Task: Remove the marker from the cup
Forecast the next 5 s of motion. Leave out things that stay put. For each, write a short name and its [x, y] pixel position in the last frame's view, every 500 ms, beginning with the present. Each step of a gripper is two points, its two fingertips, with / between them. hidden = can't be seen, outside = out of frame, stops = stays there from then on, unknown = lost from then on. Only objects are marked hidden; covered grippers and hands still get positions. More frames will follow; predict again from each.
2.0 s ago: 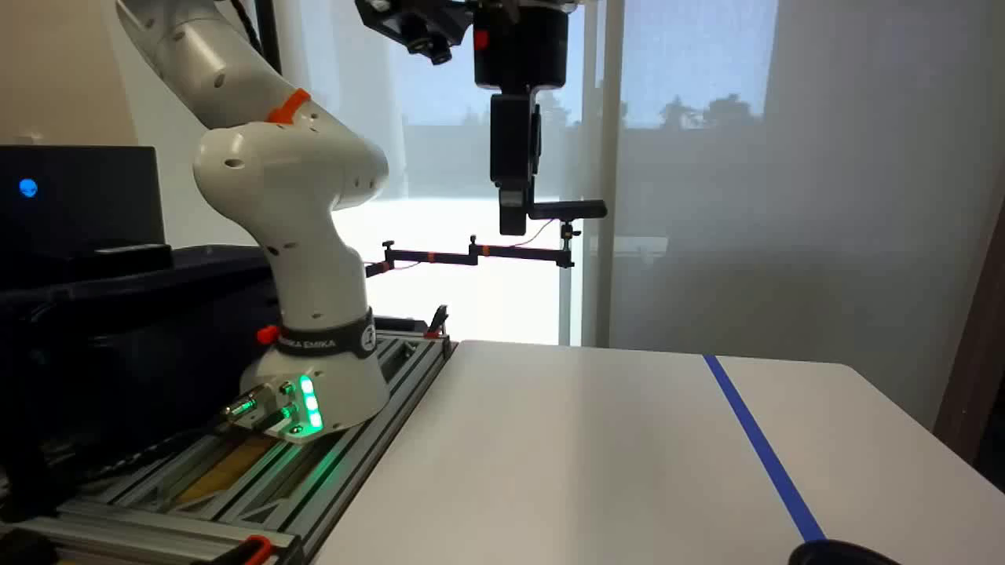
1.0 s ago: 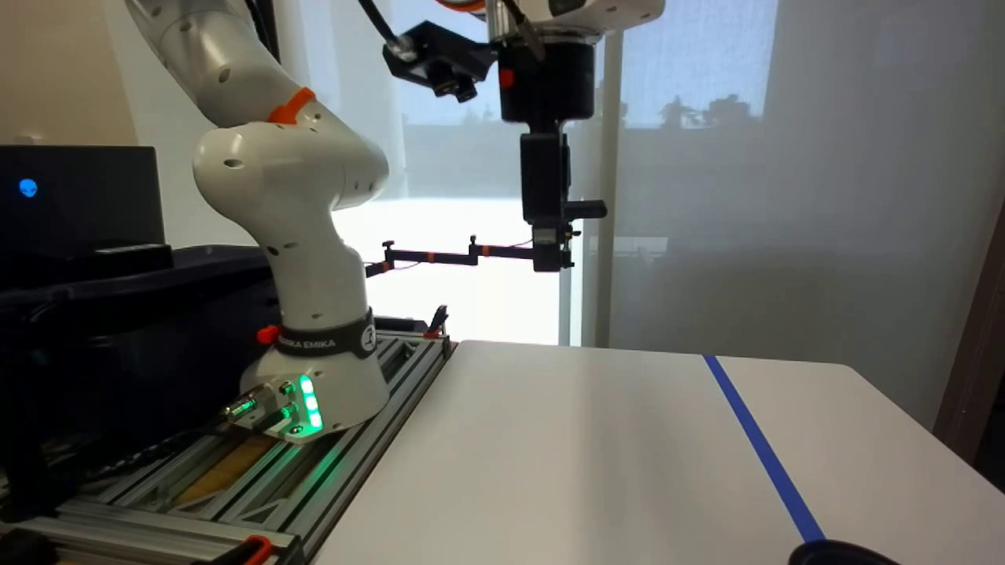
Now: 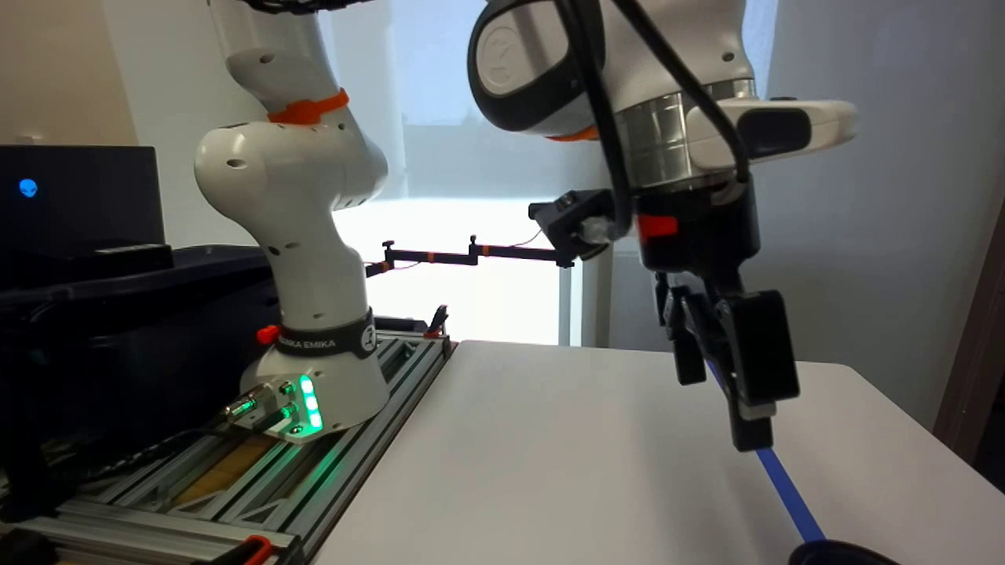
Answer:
gripper: [750, 445]/[692, 386] [899, 543]/[807, 454] outside/[870, 483] outside/[880, 512] outside/[887, 514] outside/[910, 503] outside/[885, 559] outside outside outside outside

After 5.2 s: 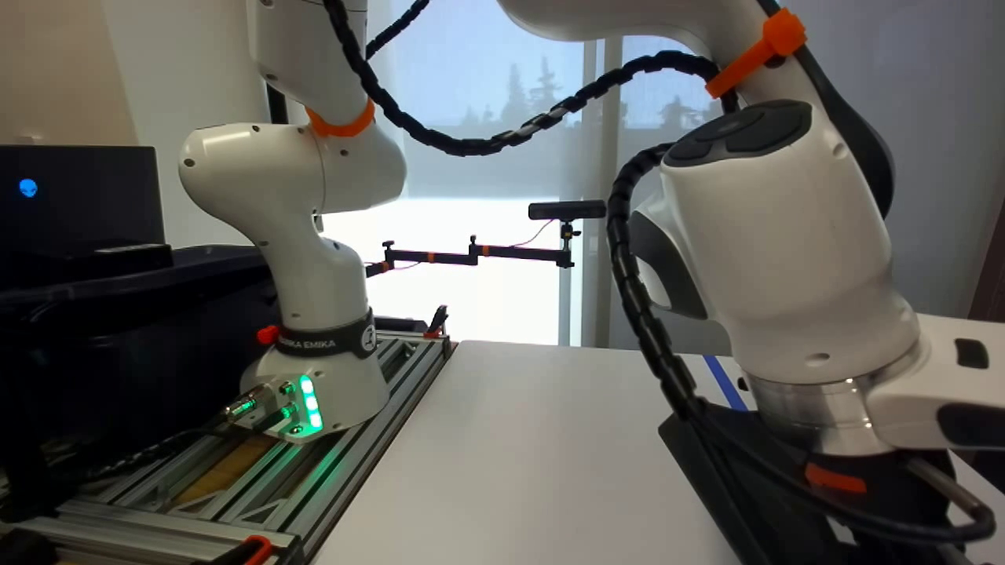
marker: hidden hidden hidden hidden [890, 504] [811, 445] [749, 467] [715, 514] [715, 533] hidden hidden
gripper: outside outside outside outside [937, 485]/[909, 469] [842, 397]/[821, 388] [775, 440]/[758, 430] [741, 499]/[724, 489] [732, 517]/[714, 507] [775, 510]/[709, 481] [768, 501]/[687, 459]

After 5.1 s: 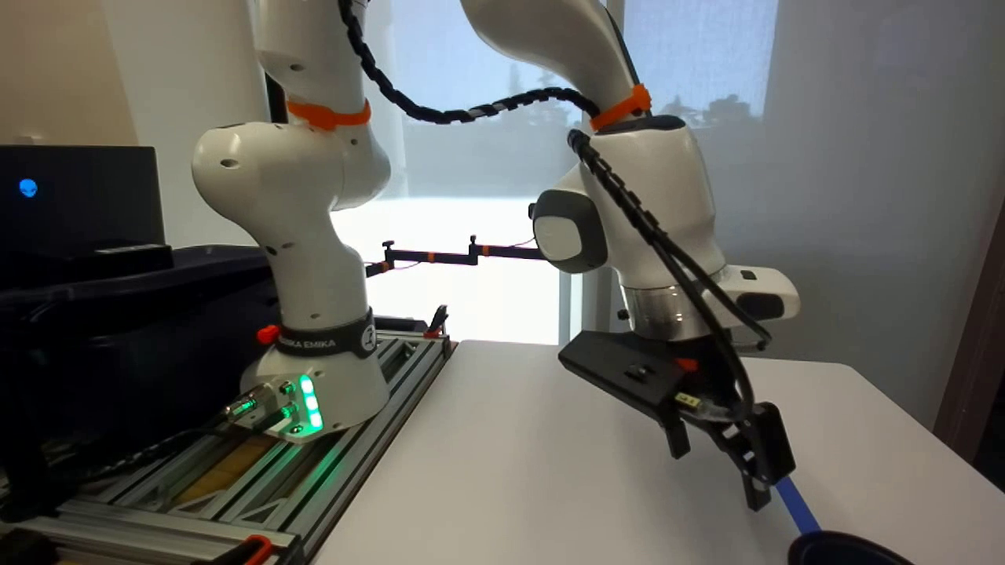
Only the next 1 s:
gripper: [757, 503]/[683, 457] [722, 515]/[681, 458] [719, 492]/[688, 438]

